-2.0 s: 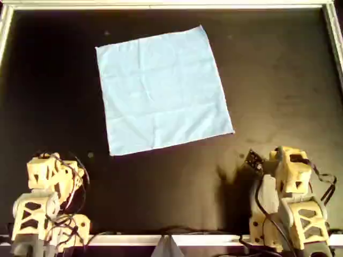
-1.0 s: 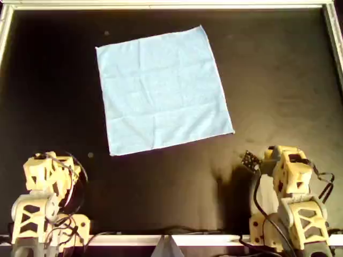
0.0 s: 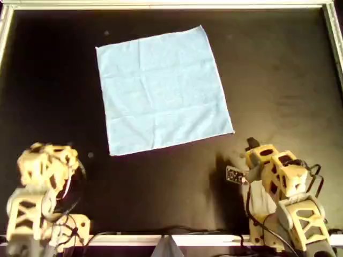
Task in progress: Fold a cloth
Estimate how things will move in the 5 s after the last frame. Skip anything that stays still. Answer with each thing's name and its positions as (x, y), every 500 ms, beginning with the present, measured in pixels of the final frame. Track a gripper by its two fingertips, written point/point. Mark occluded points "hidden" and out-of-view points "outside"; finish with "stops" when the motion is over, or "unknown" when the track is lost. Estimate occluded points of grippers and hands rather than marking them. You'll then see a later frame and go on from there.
left gripper: (71, 146)/(65, 148) (99, 151)/(91, 148) (107, 154)/(98, 148) (109, 157)/(100, 149) (113, 162)/(102, 154) (117, 157)/(107, 149) (118, 151)/(109, 145) (117, 149)/(111, 145) (116, 147)/(112, 145) (115, 145)/(112, 144) (113, 142)/(111, 141)
right gripper: (248, 139)/(252, 138) (228, 148)/(242, 140) (224, 144)/(238, 135) (224, 137)/(237, 128) (224, 132)/(236, 124) (224, 132)/(236, 124) (224, 132)/(236, 124) (226, 130)/(235, 125) (228, 128)/(233, 126) (230, 130)/(233, 128) (232, 135)/(235, 134)

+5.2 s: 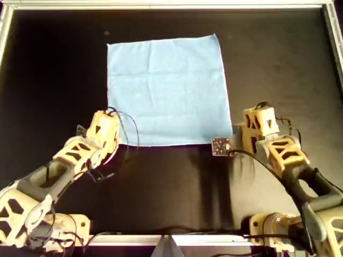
light blue cloth: (168, 93) (169, 93) (170, 95) (170, 95) (170, 95) (170, 95) (170, 95) (169, 93) (169, 87) (168, 79) (168, 74)
left gripper: (112, 141)/(110, 140) (112, 140)/(110, 139) (114, 141)/(109, 139) (114, 144)/(106, 141) (115, 146)/(106, 143) (118, 147)/(110, 143) (115, 145)/(112, 144) (112, 138)/(109, 137) (113, 121)/(110, 120) (118, 97)/(115, 96) (116, 78)/(114, 78)
right gripper: (233, 138)/(236, 136) (233, 140)/(237, 138) (230, 142)/(238, 138) (227, 144)/(238, 139) (227, 147)/(238, 140) (227, 145)/(237, 140) (229, 139)/(233, 137) (231, 130)/(234, 128) (229, 112)/(232, 111) (223, 90)/(226, 88) (221, 71)/(224, 70)

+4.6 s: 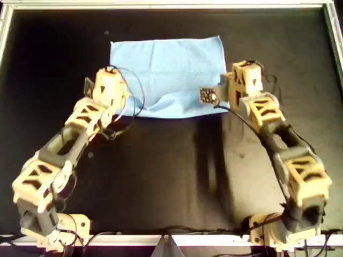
light blue cloth: (168, 78) (168, 73) (168, 70) stops
left gripper: (119, 93)/(116, 92) (116, 75)/(113, 74) (114, 61)/(112, 61) (117, 56)/(113, 56) (117, 54)/(112, 53) (88, 40)/(80, 39) outside (63, 112)/(59, 112) (79, 121)/(76, 121) (93, 122)/(87, 122) (105, 115)/(97, 114)
right gripper: (221, 86)/(225, 84) (221, 68)/(224, 66) (220, 55)/(223, 54) (218, 53)/(223, 51) (217, 53)/(225, 49) (230, 38)/(241, 31) outside (265, 109)/(271, 107) (257, 123)/(262, 122) (238, 130)/(250, 123) (226, 123)/(241, 114)

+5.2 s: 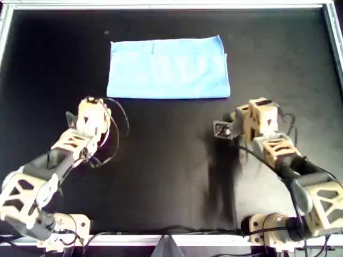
light blue cloth: (169, 69) (169, 69) (169, 69) (169, 69) (169, 69) (169, 69) (167, 72) (167, 81) (172, 96) (170, 109) (171, 114)
left gripper: (109, 110)/(100, 109) (114, 99)/(106, 96) (115, 97)/(106, 94) (115, 96)/(107, 93) (114, 95)/(108, 93) (112, 94)/(109, 93) (110, 98)/(107, 97) (108, 109)/(106, 108) (112, 123)/(110, 122) (109, 136)/(106, 135) (109, 142)/(103, 140)
right gripper: (223, 117)/(237, 108) (220, 109)/(234, 101) (218, 107)/(232, 100) (218, 102)/(230, 94) (219, 96)/(228, 91) (222, 93)/(225, 91) (221, 94)/(225, 92) (223, 101)/(227, 99) (229, 119)/(232, 117) (228, 135)/(231, 134) (227, 142)/(234, 136)

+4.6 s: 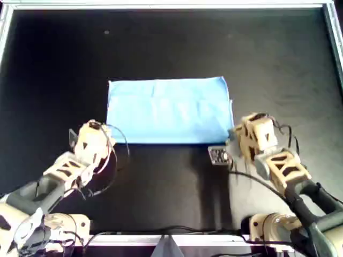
light blue cloth: (170, 112) (171, 115) (172, 117) (172, 117) (172, 117) (172, 117) (172, 117) (172, 117) (170, 116) (163, 115) (153, 115)
left gripper: (108, 139)/(105, 138) (109, 143)/(103, 140) (106, 143)/(98, 140) (87, 127)/(81, 126) (77, 121)/(73, 121) stops
right gripper: (227, 139)/(230, 137) (227, 142)/(234, 136) (229, 144)/(239, 135) (239, 139)/(244, 135) (235, 145)/(242, 140) (225, 155)/(237, 146) (224, 147)/(236, 138) (228, 143)/(234, 139) (228, 130)/(231, 128) (207, 114)/(210, 111) (167, 115)/(170, 112)

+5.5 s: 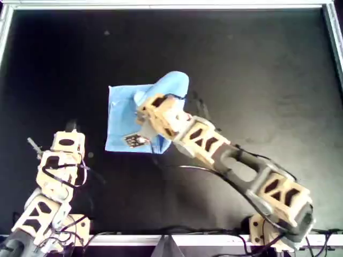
left gripper: (76, 120)/(72, 120) (76, 120)/(72, 120) (76, 120)/(72, 120) (76, 120)/(72, 120) (68, 121)/(64, 122) (54, 123)/(50, 124) (76, 132)/(72, 133) (70, 142)/(67, 143) (70, 157)/(66, 157) stops
right gripper: (136, 114)/(138, 111) (117, 116)/(120, 113) (109, 124)/(113, 120) (107, 125)/(116, 114) (152, 93)/(160, 83) (221, 43)/(229, 39) (290, 97)/(295, 95) (275, 141)/(280, 140) (276, 146)/(279, 145) (271, 159)/(275, 158) (269, 165)/(272, 164)

